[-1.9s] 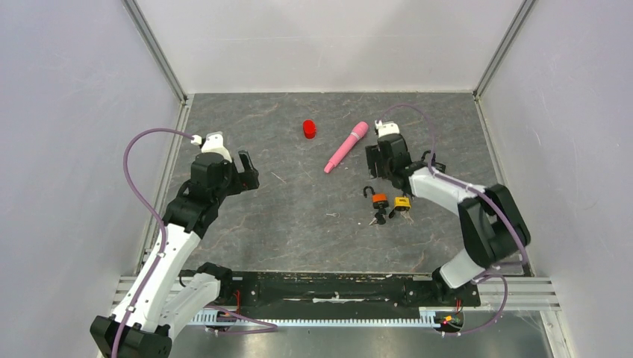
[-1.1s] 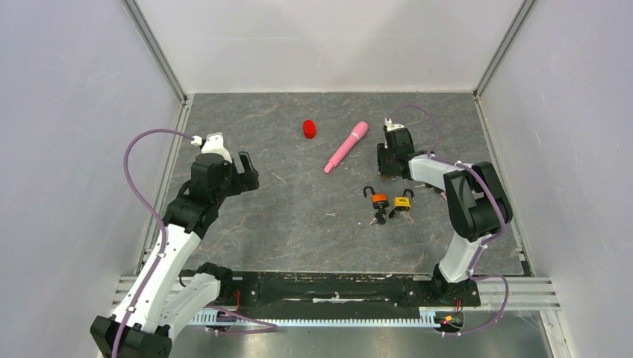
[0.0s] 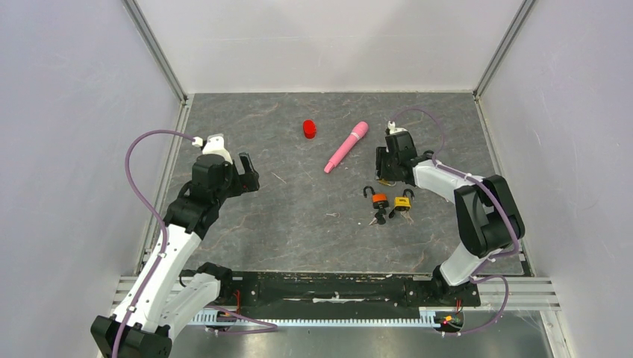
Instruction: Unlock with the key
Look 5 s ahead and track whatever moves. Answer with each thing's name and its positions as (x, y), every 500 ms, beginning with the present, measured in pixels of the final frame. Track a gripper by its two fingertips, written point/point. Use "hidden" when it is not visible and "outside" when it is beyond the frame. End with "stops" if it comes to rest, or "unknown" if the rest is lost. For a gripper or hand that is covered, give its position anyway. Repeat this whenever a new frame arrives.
small brass padlock: (387, 181) hidden hidden hidden hidden hidden (309, 222) stops
robot's right gripper: (378, 174)/(391, 175) (379, 177)/(391, 178) (380, 175)/(388, 174) (325, 192)/(329, 185) (304, 226)/(304, 218) (305, 229)/(304, 218) (311, 214)/(313, 198) (338, 212)/(343, 202) (336, 215)/(340, 206) (331, 216)/(335, 208) (325, 211)/(328, 201)

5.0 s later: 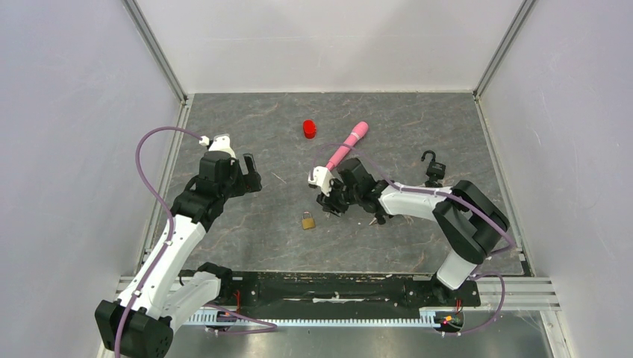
robot's left gripper: (231, 182)/(258, 177) (231, 182)/(258, 177) (231, 182)/(258, 177) (232, 182)/(259, 177) (232, 182)/(259, 177) (233, 182)/(260, 178) (251, 185)/(275, 182) (255, 187)/(278, 185) (262, 190)/(283, 187) (276, 197)/(294, 191) (294, 196)/(308, 188)
robot's right gripper: (324, 209)/(327, 199) (319, 206)/(321, 201) (332, 212)/(333, 207) (335, 224)/(336, 218) (332, 225)/(334, 215) (325, 218)/(326, 216) (332, 219)/(332, 218) (333, 221)/(335, 215) (337, 221)/(338, 221) (331, 213)/(331, 213) (324, 198)/(324, 198)

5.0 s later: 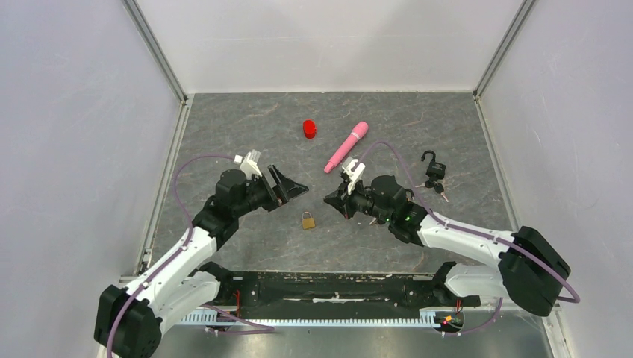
robot's left gripper: (293, 196)/(307, 188) (296, 199)/(309, 188) (300, 200)/(317, 197) (303, 178)/(323, 188) (312, 176)/(326, 183) (327, 180)/(327, 180) (323, 183)/(331, 189) (314, 194)/(327, 190) (308, 194)/(310, 178) (296, 178)/(294, 158) (287, 163)/(281, 145)
robot's right gripper: (325, 198)/(325, 198) (325, 200)/(325, 200) (319, 177)/(319, 177) (319, 167)/(319, 167) (322, 173)/(322, 173) (326, 179)/(326, 179) (330, 182)/(330, 182) (339, 172)/(339, 172) (331, 173)/(331, 173) (309, 169)/(309, 169) (280, 150)/(281, 150)

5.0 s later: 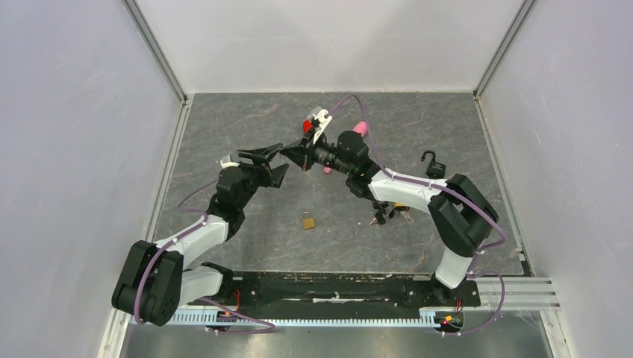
robot's left gripper: (287, 163)/(282, 145) (282, 154)/(275, 141) (278, 151)/(273, 143) (279, 156)/(274, 144) (293, 178)/(293, 160) (299, 174)/(299, 159) (299, 165)/(299, 162) (298, 167)/(297, 159) (298, 170)/(297, 160) (297, 165)/(297, 165) (286, 153)/(286, 153)
robot's right gripper: (281, 150)/(281, 150) (279, 153)/(279, 153) (285, 163)/(285, 163) (288, 161)/(288, 160) (300, 169)/(300, 169) (294, 173)/(294, 173) (292, 177)/(292, 177) (292, 178)/(292, 178) (292, 178)/(292, 178) (293, 177)/(293, 177) (303, 186)/(307, 173)

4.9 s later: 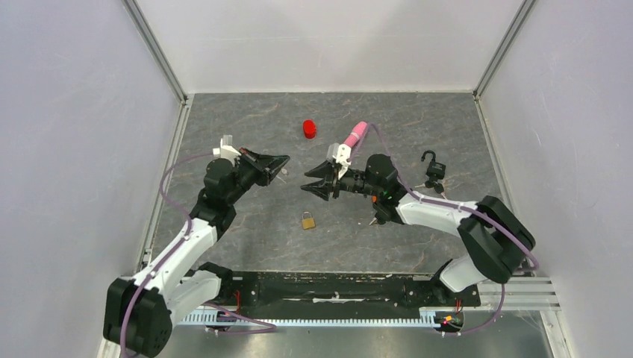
small silver key: (285, 170) (286, 167) (295, 170) (300, 174) (296, 175) (297, 175) (299, 175) (313, 165) (320, 173) (326, 183) (329, 186)
robot's left gripper: (288, 156)/(288, 156) (285, 148)/(285, 148) (299, 154)/(299, 154) (303, 160)/(303, 160) (301, 158)/(301, 158) (303, 160)/(303, 160) (303, 160)/(304, 160) (290, 161)/(301, 155) (282, 176)/(304, 169) (300, 192)/(316, 189) (317, 179)/(324, 178)
robot's right gripper: (301, 186)/(304, 175) (313, 182)/(320, 169) (302, 189)/(311, 173) (299, 184)/(304, 175) (295, 179)/(298, 173) (296, 176)/(299, 172) (298, 173)/(299, 172) (312, 167)/(313, 167) (336, 181)/(336, 181) (335, 196)/(335, 196) (329, 185)/(329, 185)

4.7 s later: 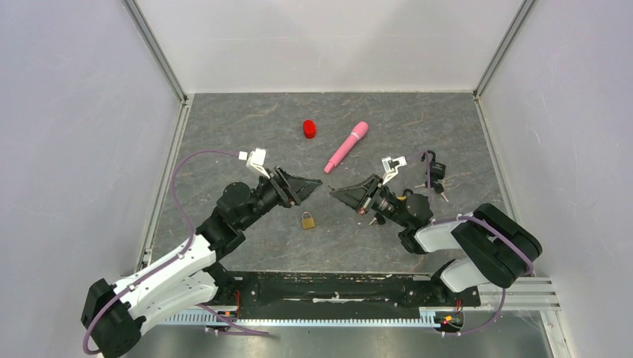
small silver key: (329, 188) (328, 183) (327, 179) (329, 180) (328, 180) (326, 180) (334, 183) (333, 182) (332, 181) hidden (346, 195)
robot's left gripper: (310, 181)/(321, 181) (319, 178)/(325, 176) (325, 177)/(328, 176) (329, 176)/(331, 176) (330, 175)/(330, 175) (323, 174)/(323, 174) (332, 177)/(332, 177) (333, 174)/(333, 174) (333, 174)/(333, 174) (300, 173)/(318, 174) (281, 206)/(307, 199)
robot's right gripper: (331, 191)/(331, 191) (328, 184)/(328, 184) (328, 182)/(328, 182) (328, 181)/(328, 181) (328, 184)/(328, 182) (339, 181)/(339, 178) (336, 179)/(335, 177) (335, 180)/(334, 179) (334, 180)/(333, 179) (341, 185)/(341, 185) (349, 192)/(349, 192)

